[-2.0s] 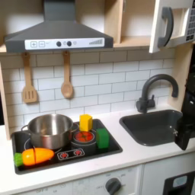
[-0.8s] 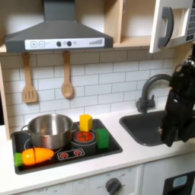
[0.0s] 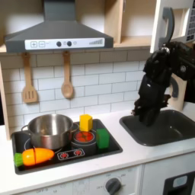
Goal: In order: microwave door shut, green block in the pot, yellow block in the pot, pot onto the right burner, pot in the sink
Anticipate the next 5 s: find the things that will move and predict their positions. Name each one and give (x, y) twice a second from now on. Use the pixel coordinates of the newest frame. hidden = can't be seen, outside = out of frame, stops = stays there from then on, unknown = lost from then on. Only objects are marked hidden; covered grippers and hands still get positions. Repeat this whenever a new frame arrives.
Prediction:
gripper: (146, 121) (130, 107) (119, 95) (105, 81) (95, 68) (86, 58) (80, 50) (76, 47) (76, 44) (75, 42) (73, 41)

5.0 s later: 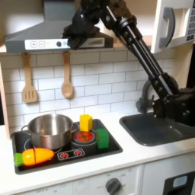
gripper: (73, 41) (72, 40) (76, 46) (88, 49) (103, 59) (118, 74) (135, 81) (159, 84) (176, 84) (181, 79) (179, 76)

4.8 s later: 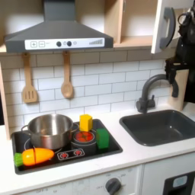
white microwave door: (175, 23) (174, 23) (172, 23) (169, 22) (166, 22) (163, 22) (161, 21) (160, 21) stops
gripper: (180, 77) (177, 74) (169, 71) (162, 68) (154, 64) (150, 62) (144, 59) (140, 57) (139, 56) (138, 56) (140, 61)

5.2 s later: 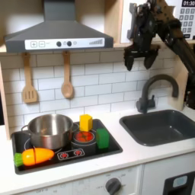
gripper: (137, 64) (129, 75) (122, 85) (116, 98) (111, 106) (104, 113) (100, 121) (102, 127) (103, 132) (102, 135) (101, 138)

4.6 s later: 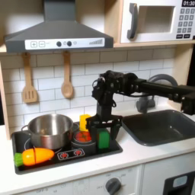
green block: (103, 138) (103, 138) (103, 138) (103, 139) (104, 139) (104, 134) (103, 126) (99, 119) (82, 115) (65, 112) (58, 120)
gripper: (102, 136) (101, 138) (101, 138) (103, 140) (104, 141) (103, 141) (102, 130) (96, 119) (81, 112) (61, 112) (51, 113)

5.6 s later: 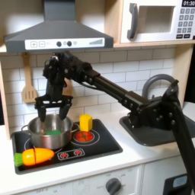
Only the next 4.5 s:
green block: (53, 135) (53, 135) (53, 135) (53, 135) (56, 135) (58, 135) stops
steel pot: (50, 131) (50, 131) (50, 131) (51, 131) (53, 132) (55, 132) stops
gripper: (50, 114) (51, 116) (52, 117) (56, 124) (59, 127) (62, 118) (70, 109) (87, 107) (91, 107) (86, 112)

